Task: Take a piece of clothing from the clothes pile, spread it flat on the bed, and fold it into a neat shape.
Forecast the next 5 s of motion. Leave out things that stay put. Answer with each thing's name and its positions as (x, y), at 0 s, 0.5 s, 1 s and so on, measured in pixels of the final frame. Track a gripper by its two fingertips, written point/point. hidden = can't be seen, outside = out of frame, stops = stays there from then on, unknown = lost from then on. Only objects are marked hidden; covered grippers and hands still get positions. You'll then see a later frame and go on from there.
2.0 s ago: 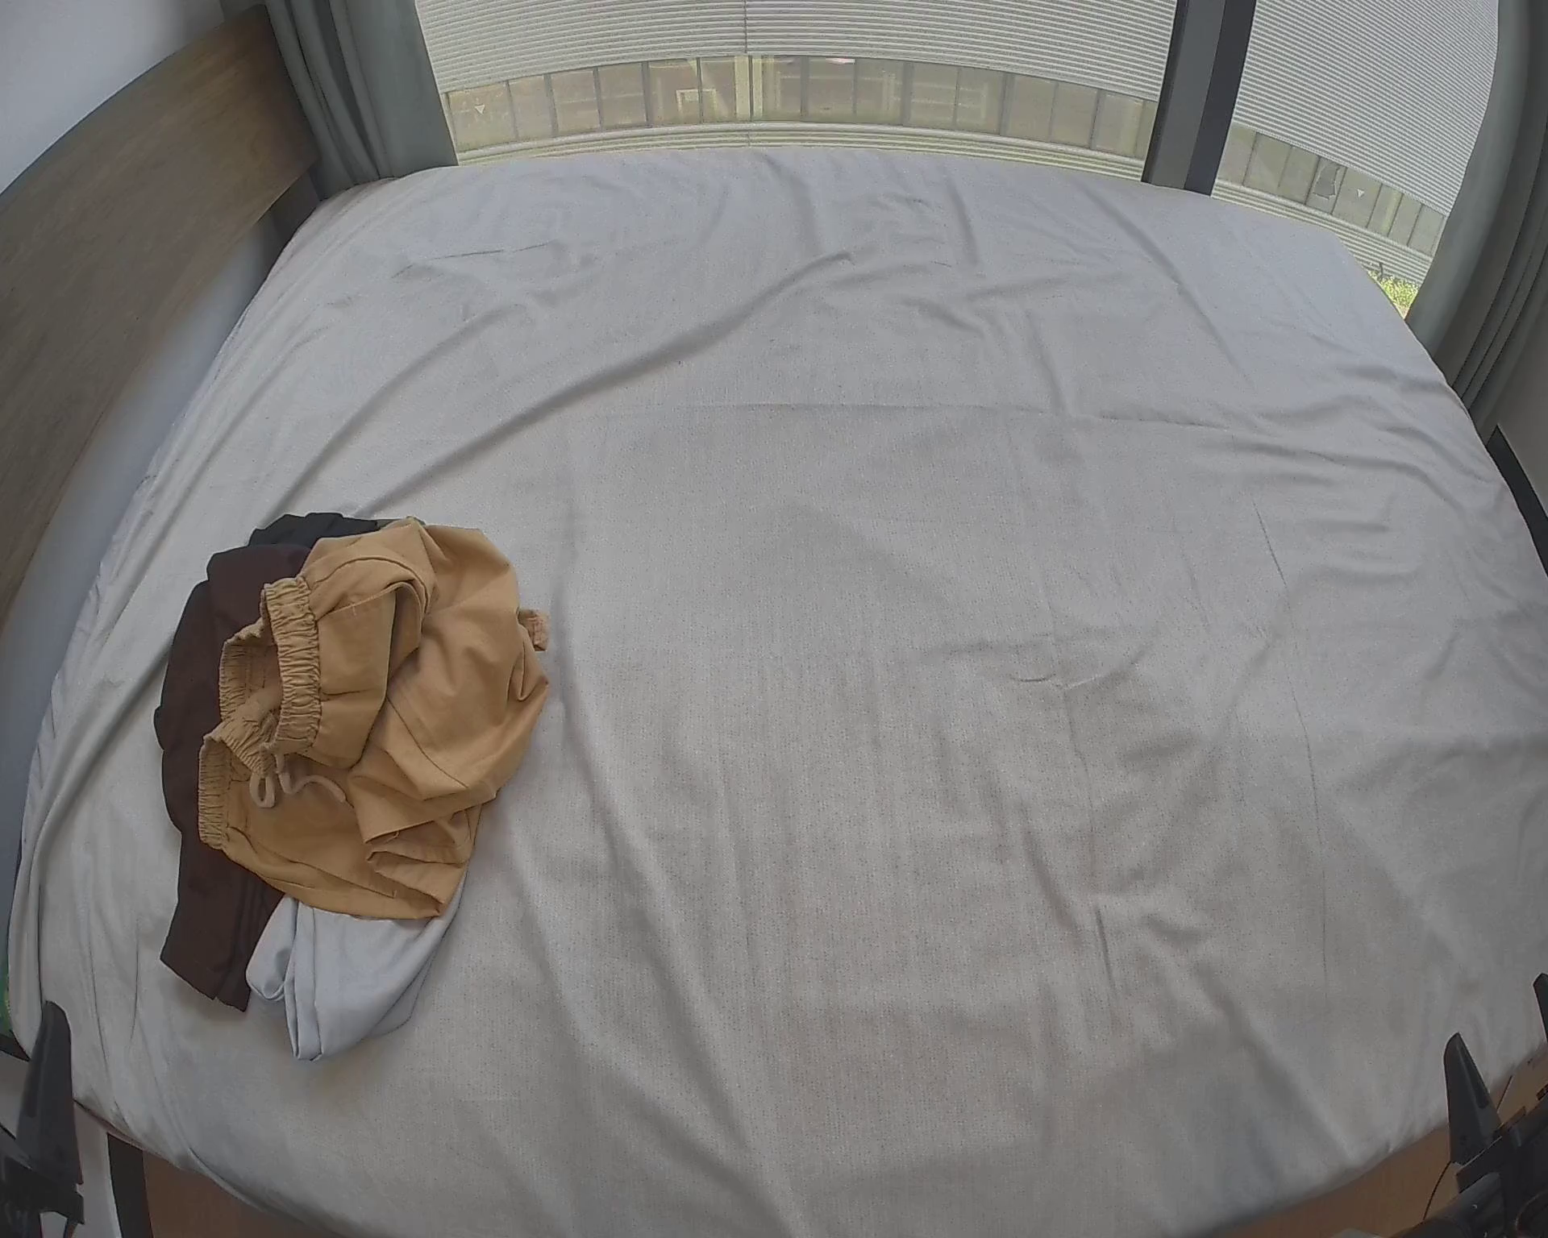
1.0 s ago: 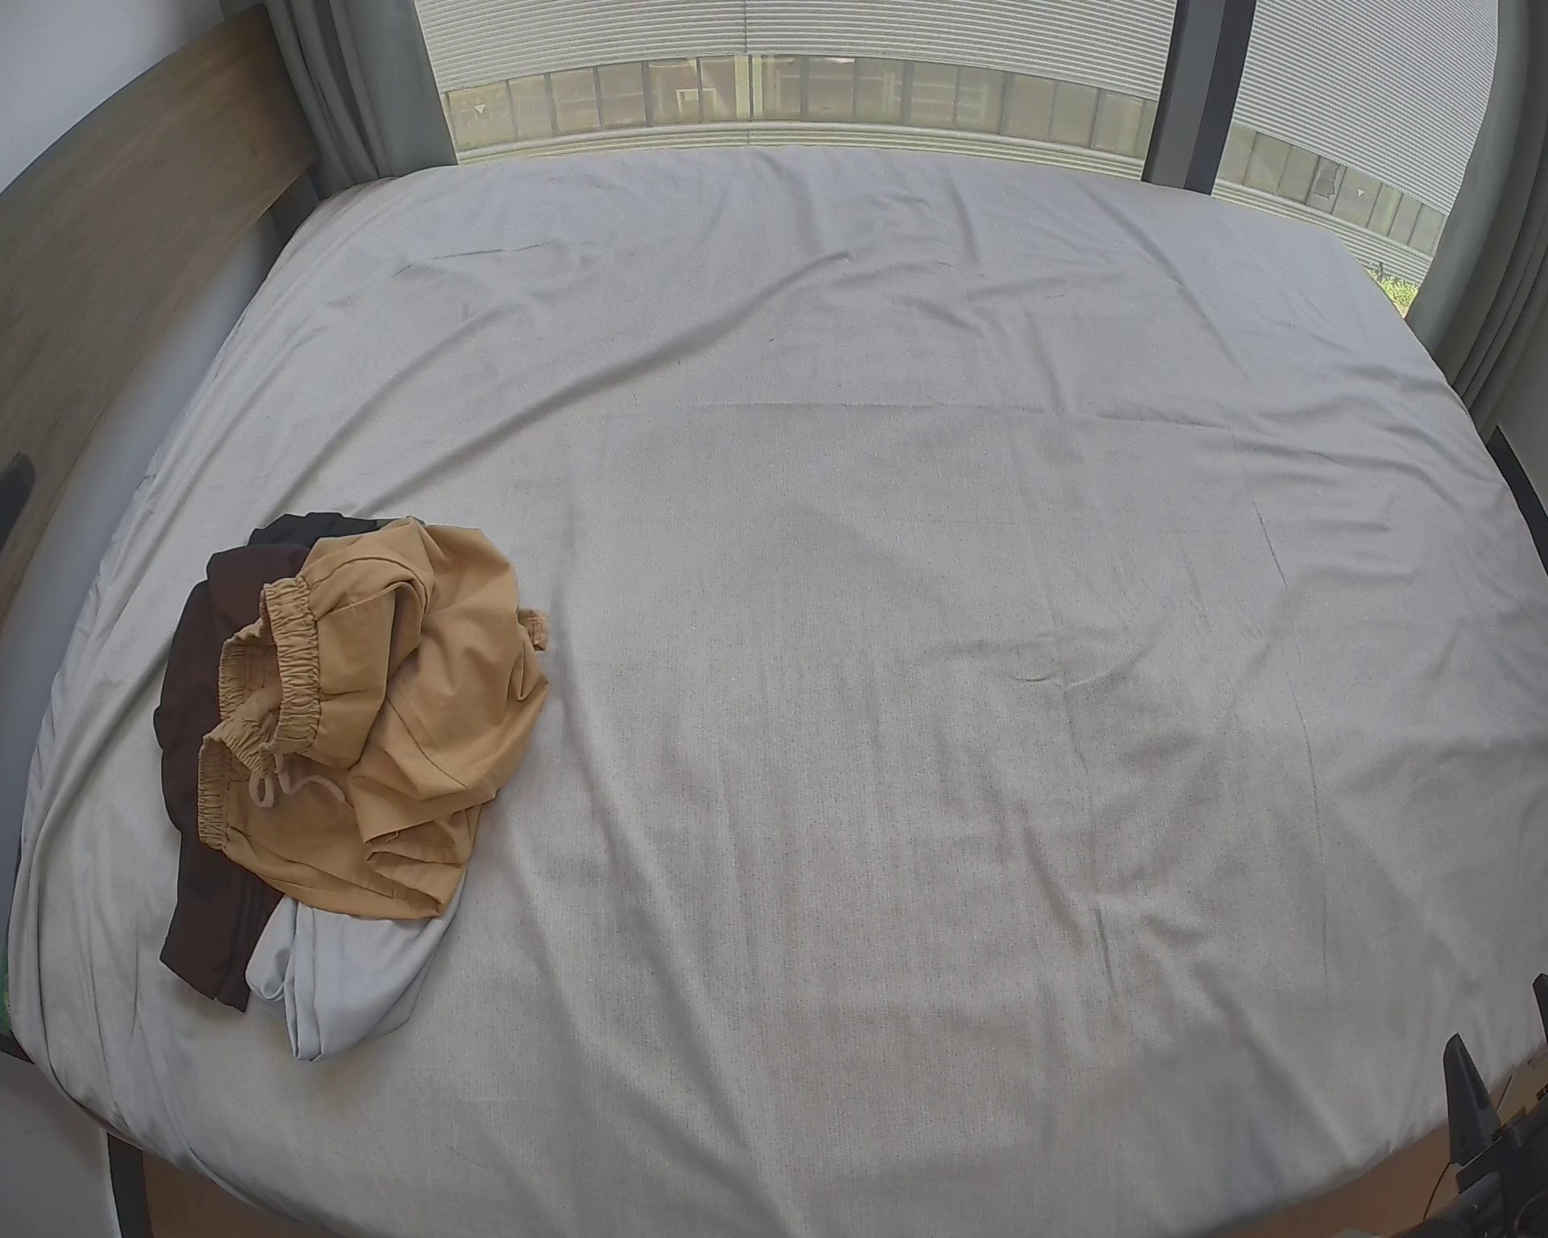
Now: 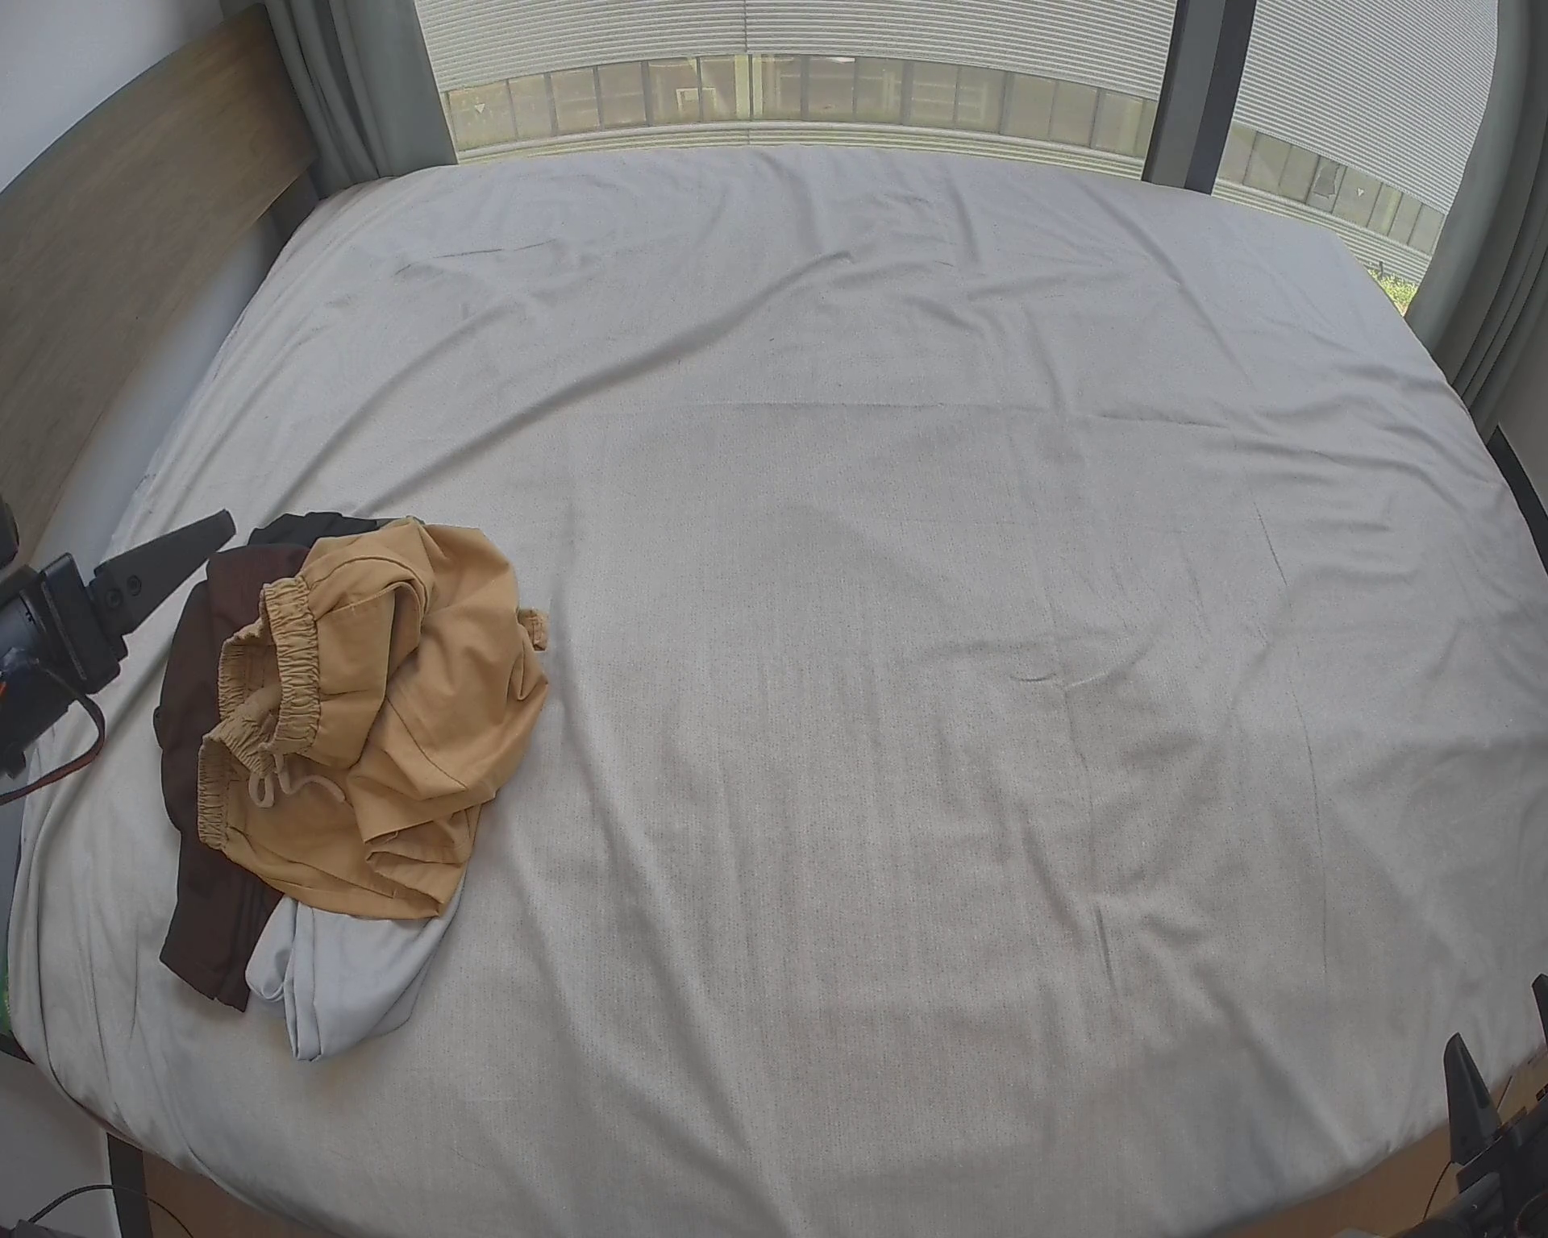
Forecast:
tan drawstring shorts: (377, 716) (377, 716) (377, 716) (377, 716) (377, 716) (377, 716) (377, 715) (382, 713) (420, 711) (480, 709) (517, 709)
robot's left gripper: (156, 558)/(221, 520) (206, 633)/(270, 593) (239, 665)/(301, 626) (260, 654)/(317, 607) (300, 656)/(356, 610) (310, 625)/(356, 577) (330, 606)/(334, 603) (353, 560)/(356, 557) (442, 518)/(445, 516) (496, 495)/(499, 493) (588, 496)/(591, 495)

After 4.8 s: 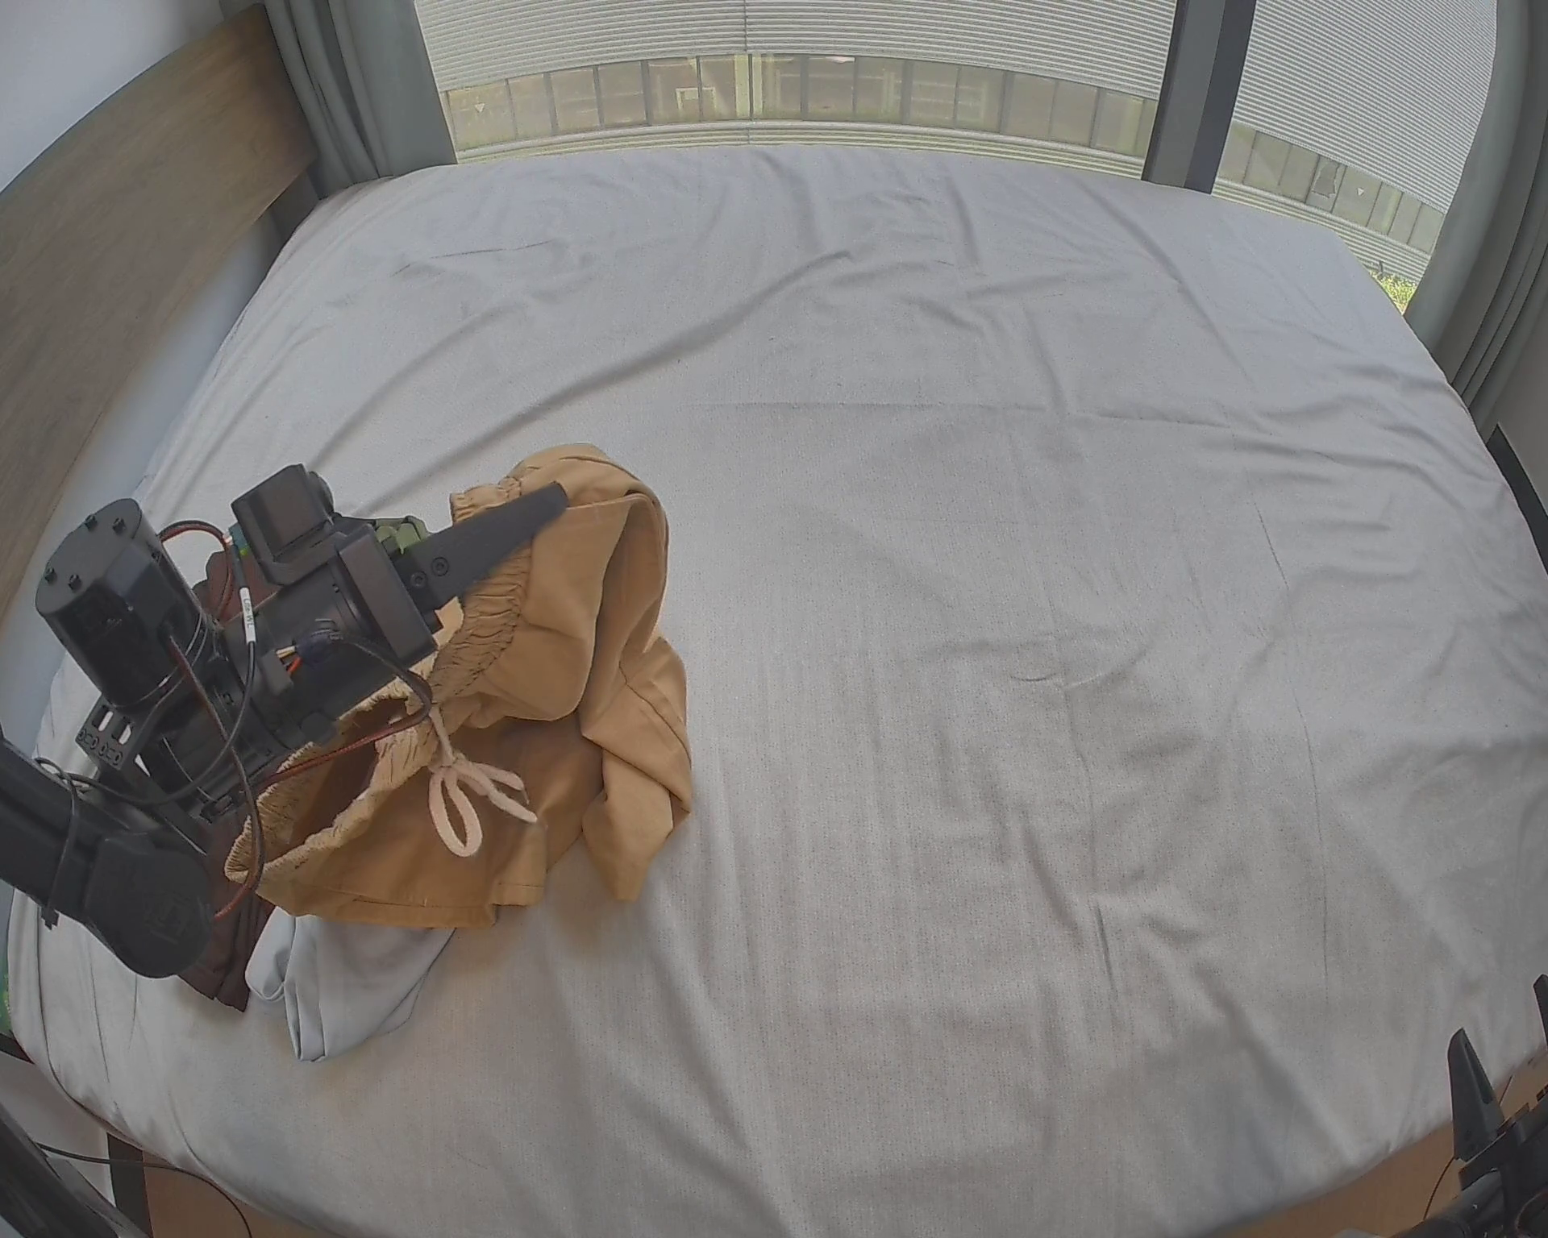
tan drawstring shorts: (501, 709) (542, 711) (643, 676) (744, 641) (772, 659) (778, 673) (778, 677) (777, 679) (776, 682) (767, 660) (760, 661)
robot's left gripper: (554, 496)/(556, 493) (643, 487)/(646, 486) (706, 396)/(708, 393) (767, 282)/(769, 277) (767, 296)/(769, 290) (770, 351)/(773, 347) (783, 378)/(787, 375) (778, 382)/(782, 379) (759, 381)/(763, 378) (728, 314)/(732, 311) (716, 323)/(721, 320)
robot's right gripper: (1466, 1025)/(1543, 975) (1466, 1025)/(1543, 975) (1466, 1025)/(1544, 975) (1466, 1024)/(1544, 975) (1466, 1024)/(1544, 975) (1466, 1025)/(1544, 975) (1521, 978)/outside outside (1503, 939)/(1486, 788) (1335, 736)/(1345, 672) (1208, 794)/(1243, 758)

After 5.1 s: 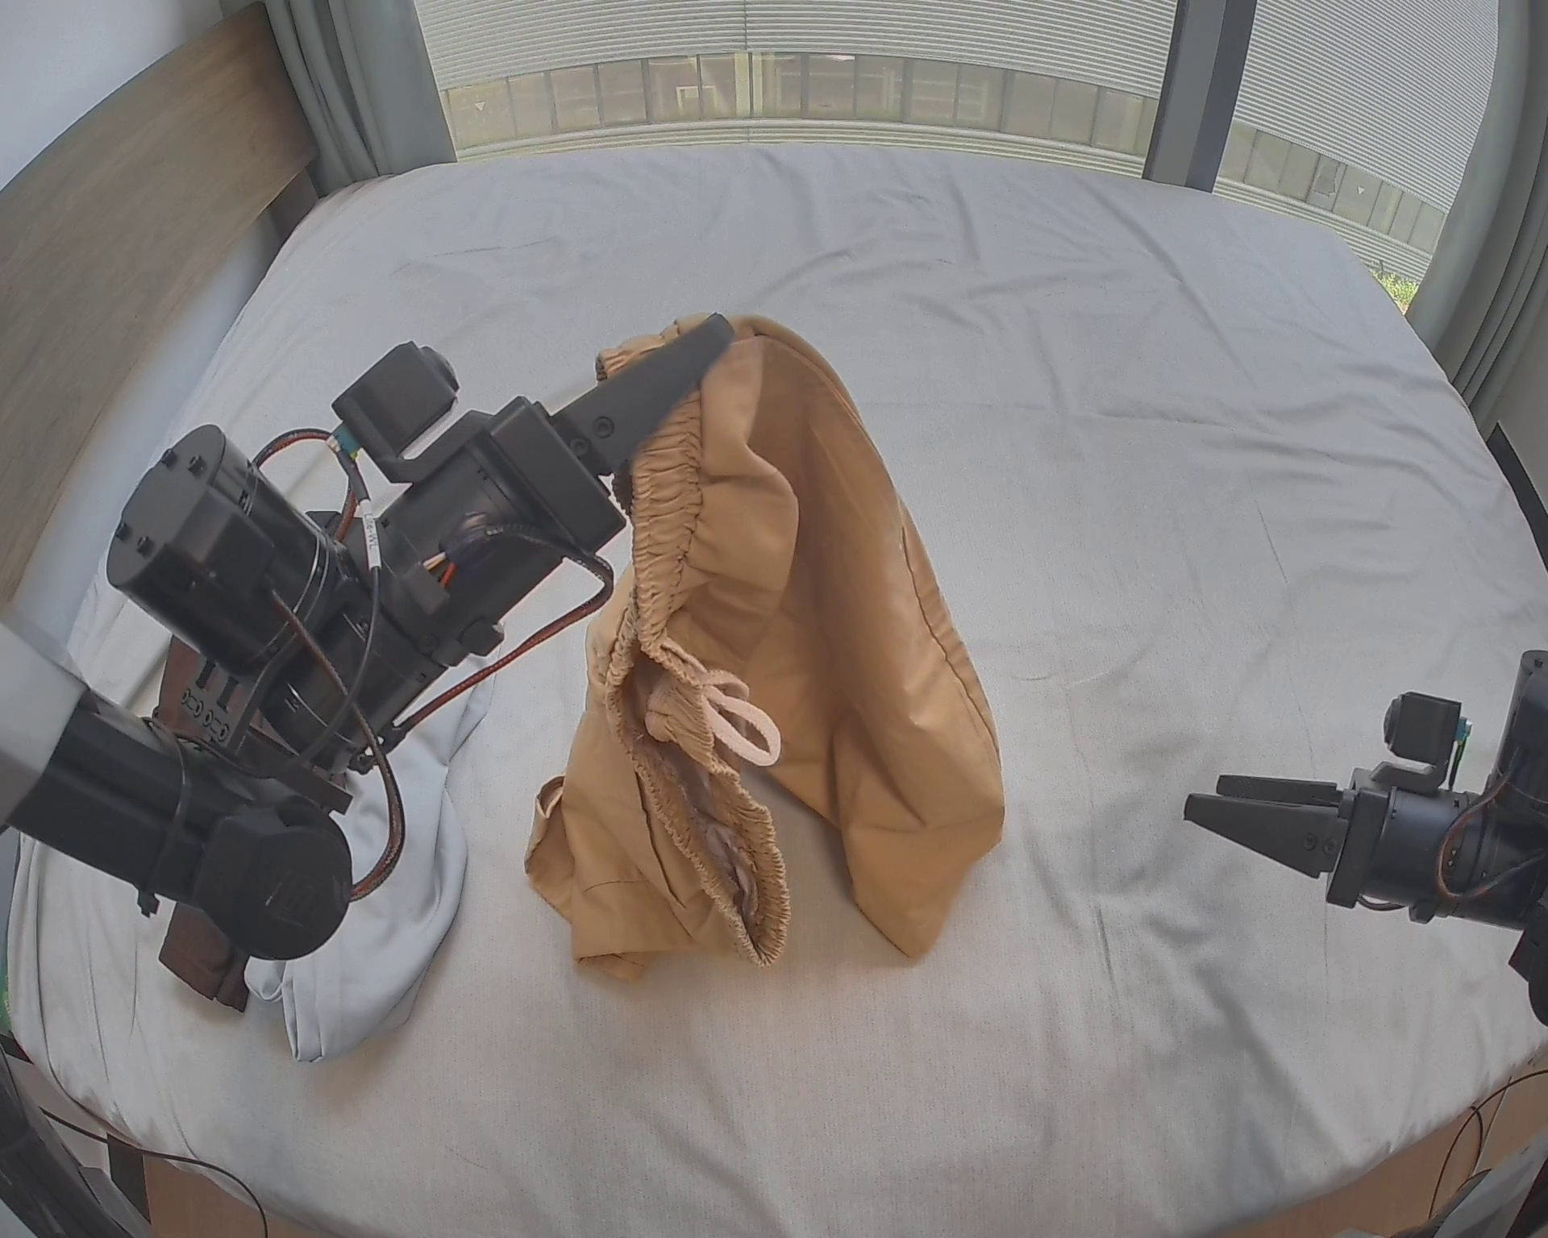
tan drawstring shorts: (759, 663) (758, 662) (751, 660) (747, 657) (746, 656) (743, 658) (738, 665) (732, 665) (729, 666) (720, 669) (712, 672)
robot's left gripper: (715, 328)/(720, 325) (709, 323)/(714, 321) (684, 322)/(689, 319) (674, 320)/(679, 317) (671, 317)/(676, 315) (673, 315)/(678, 312) (642, 333)/(647, 331) (619, 338)/(623, 336) (611, 345)/(615, 342) (570, 349)/(574, 347) (544, 359)/(548, 357)
robot's right gripper: (1194, 796)/(1226, 774) (1128, 809)/(1164, 798) (1065, 805)/(1104, 800) (1004, 833)/(1051, 832) (969, 840)/(1018, 840) (933, 823)/(981, 826) (925, 812)/(971, 816) (947, 786)/(989, 792) (959, 768)/(998, 774) (937, 761)/(978, 770) (931, 759)/(967, 768)

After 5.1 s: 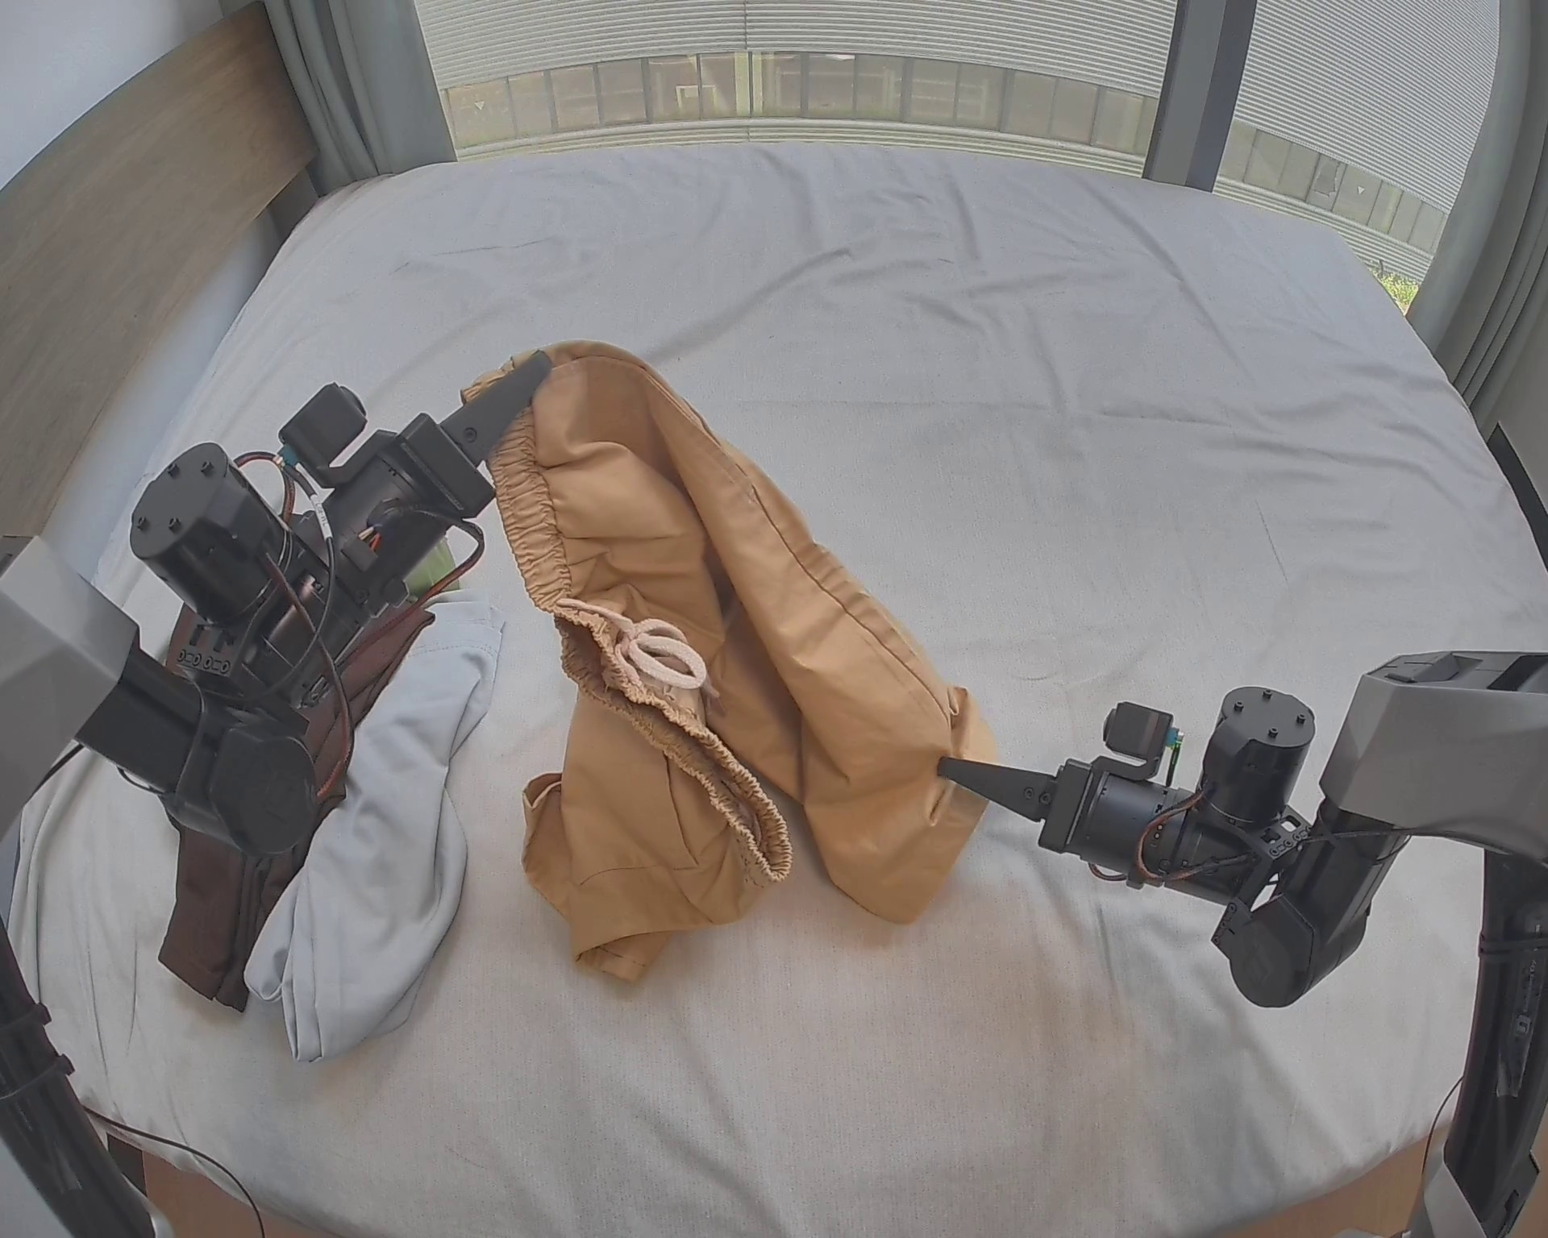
tan drawstring shorts: (711, 672) (721, 677) (747, 689) (774, 713) (772, 733) (765, 735) stops
robot's left gripper: (538, 364)/(542, 362) (534, 375)/(538, 373) (564, 416)/(567, 414) (599, 541)/(603, 540) (585, 546)/(589, 546) (582, 545)/(586, 544) (552, 531)/(556, 530) (541, 530)/(545, 530) (541, 540)/(544, 539) (535, 542)/(538, 542) (508, 552)/(512, 552)
robot's right gripper: (943, 757)/(964, 763) (966, 752)/(968, 752) (1053, 706)/(1054, 707) (1106, 677)/(1108, 677) (1098, 714)/(1113, 723) (1077, 720)/(1107, 743) (1060, 761)/(1093, 786) (1003, 759)/(1037, 776) (1035, 690)/(1060, 720) (1035, 667)/(1056, 704) (1042, 655)/(1056, 704)

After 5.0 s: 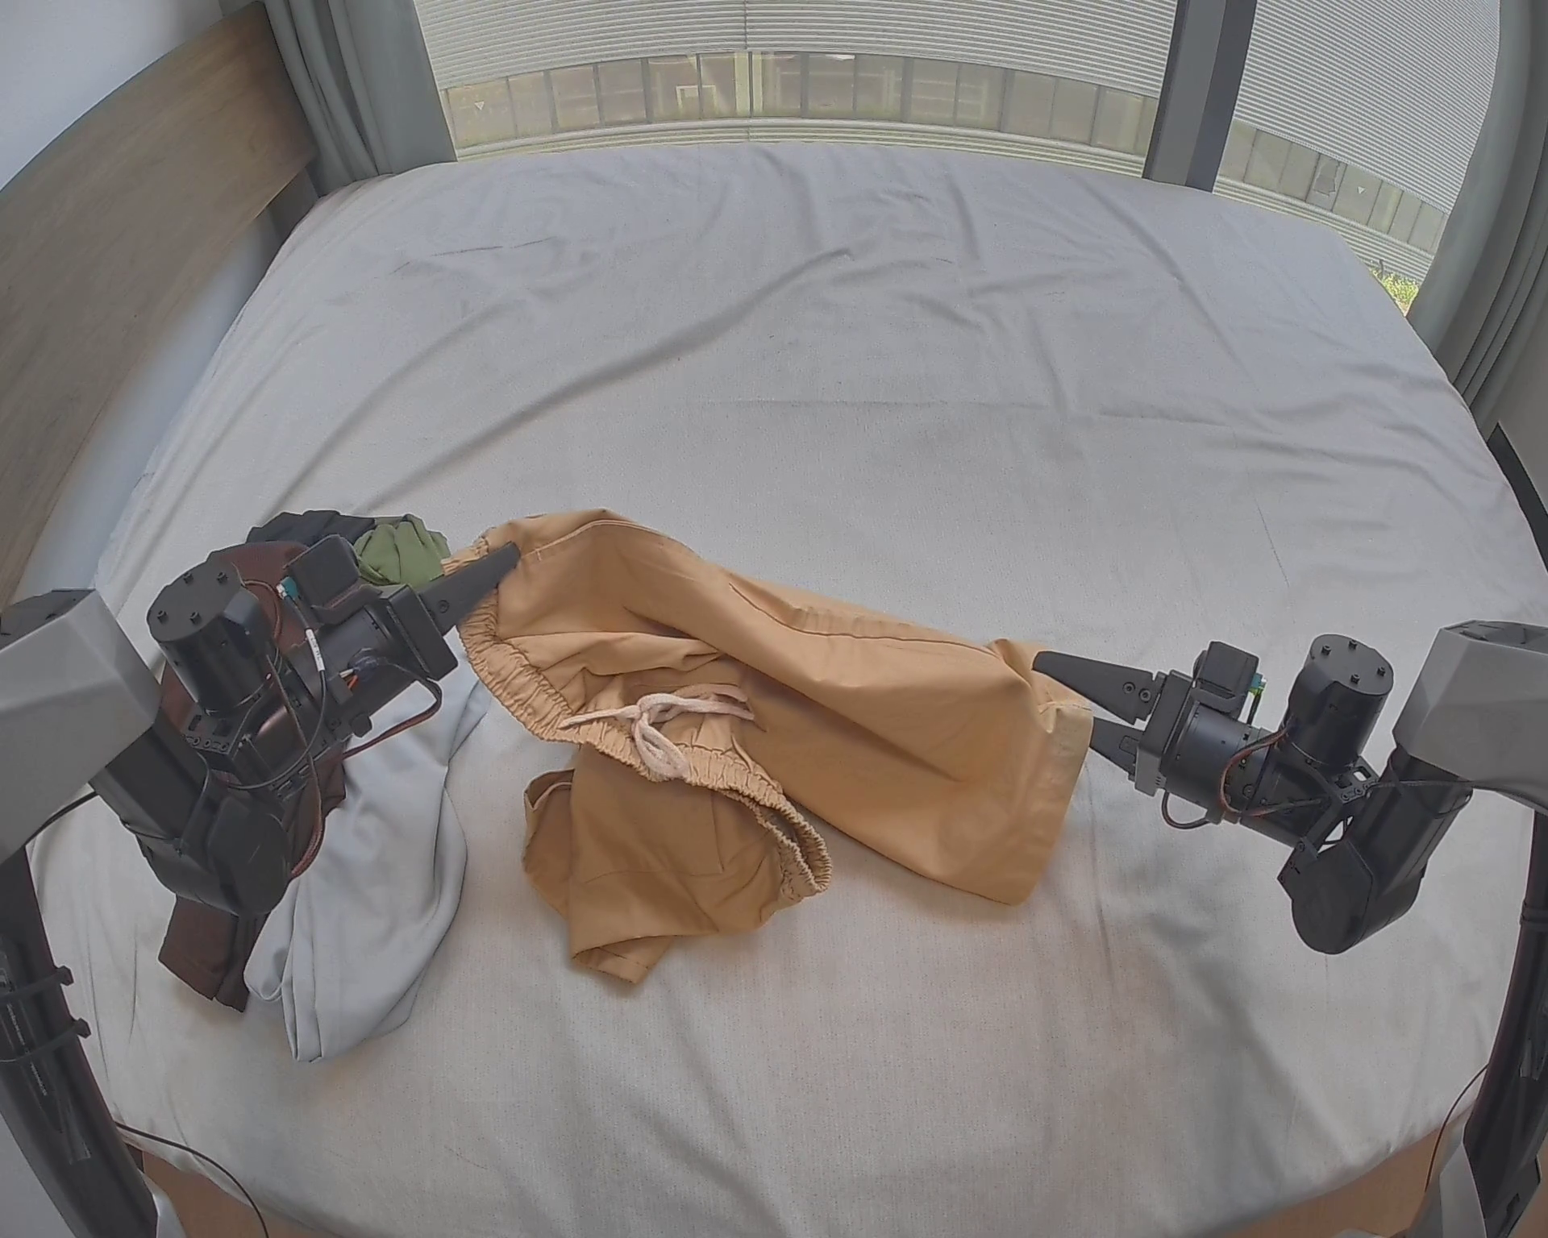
tan drawstring shorts: (755, 735) (755, 717) (755, 699) (789, 670) (764, 699) (758, 711) (759, 708) (759, 704) (766, 686) (782, 647) (783, 613)
robot's left gripper: (508, 552)/(512, 552) (514, 556)/(518, 555) (506, 501)/(509, 500) (528, 497)/(531, 496) (528, 507)/(531, 506) (532, 520)/(536, 520) (527, 518)/(530, 517) (527, 521)/(530, 520) (544, 514)/(547, 513) (559, 424)/(562, 423) (536, 351)/(539, 349)
robot's right gripper: (1042, 655)/(1056, 704) (1048, 674)/(1049, 677) (1094, 605)/(1094, 608) (1188, 509)/(1187, 512) (1129, 643)/(1129, 645) (1083, 710)/(1086, 725) (1056, 619)/(1060, 658) (1030, 570)/(1038, 610) (1056, 565)/(1056, 567) (1107, 486)/(1106, 489) (1169, 410)/(1167, 413)

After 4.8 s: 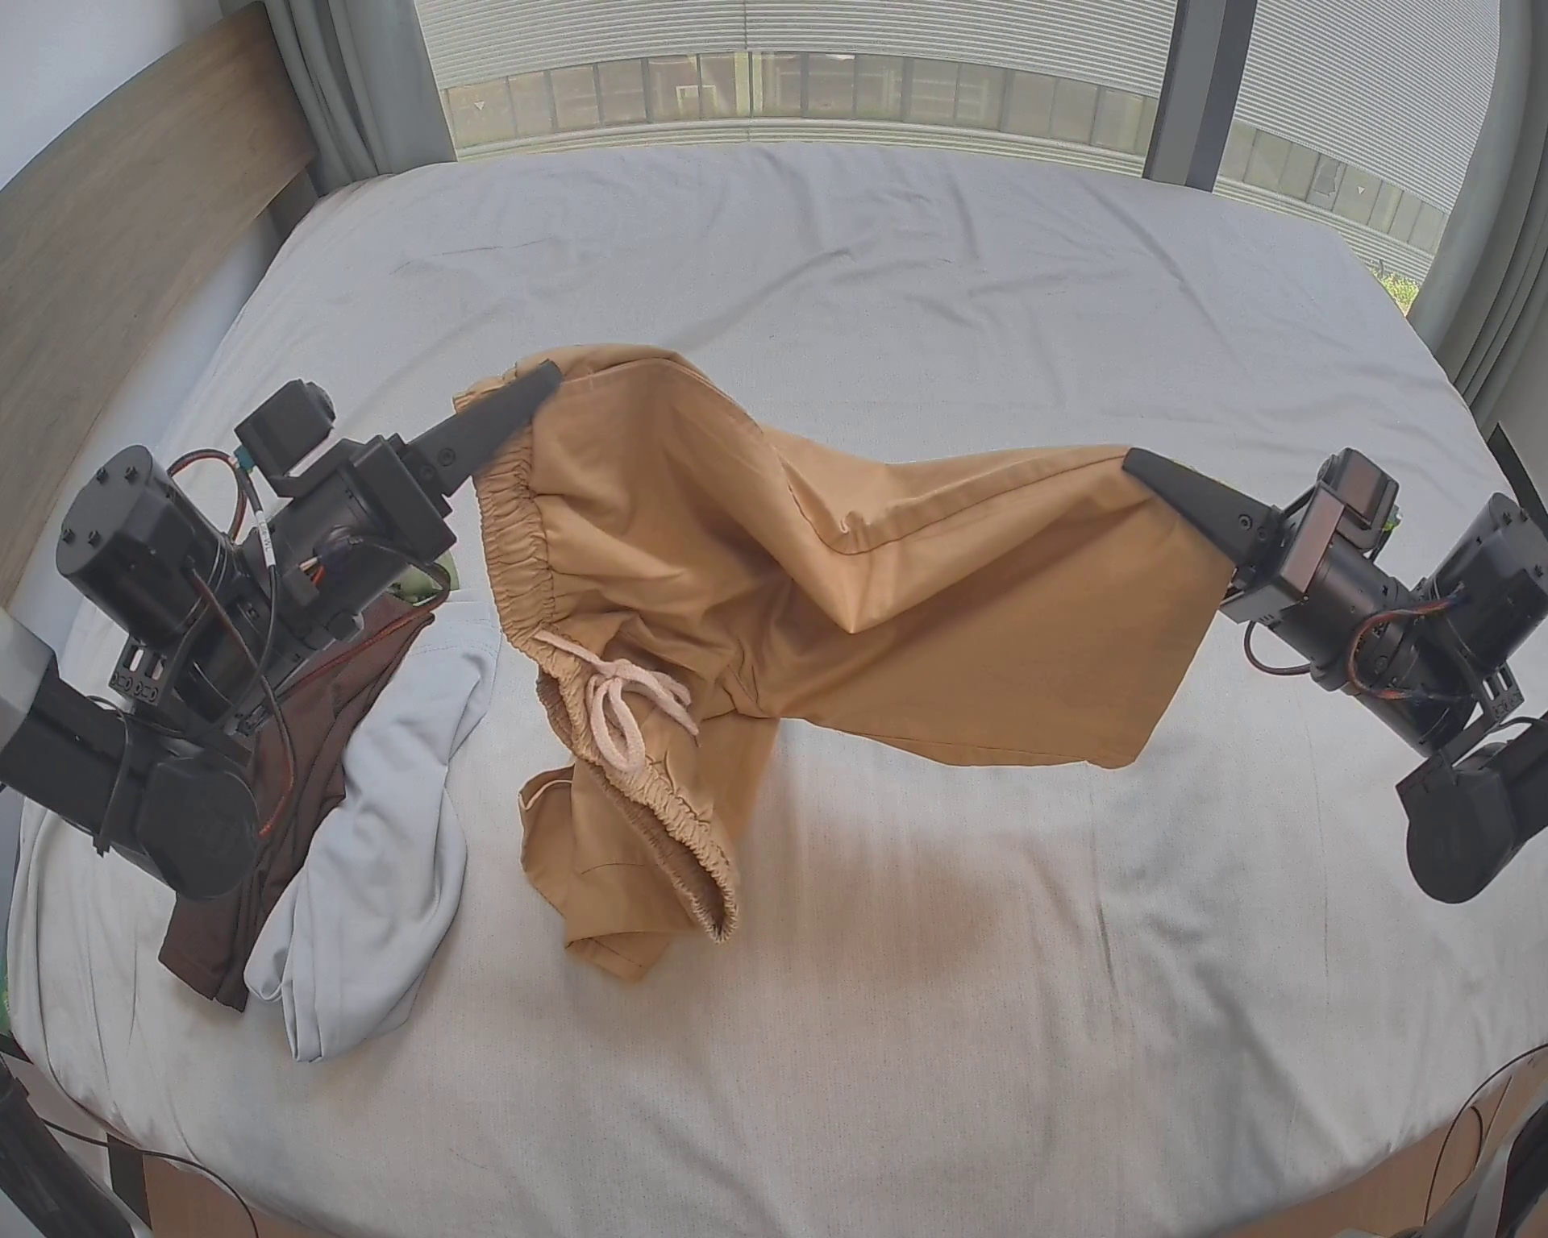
tan drawstring shorts: (789, 624) (775, 597) (761, 576) (746, 578) (750, 583) (741, 598) (733, 607) (733, 595) (733, 583) (721, 527) (738, 566)
robot's left gripper: (547, 374)/(550, 372) (503, 305)/(504, 302) (427, 301)/(427, 299) (408, 322)/(409, 320) (412, 349)/(413, 347) (404, 375)/(405, 373) (404, 380)/(405, 379) (403, 375)/(404, 373) (381, 337)/(381, 335) (286, 252)/(281, 247) (298, 301)/(294, 296)
robot's right gripper: (1135, 449)/(1134, 452) (1210, 365)/(1208, 368) (1251, 349)/(1249, 352) (1239, 376)/(1238, 379) (1248, 377)/(1246, 380) (1206, 409)/(1206, 412) (1174, 421)/(1173, 423) (1176, 418)/(1175, 421) (1222, 366)/(1220, 369) (1316, 301)/(1313, 305) (1319, 329)/(1316, 333)

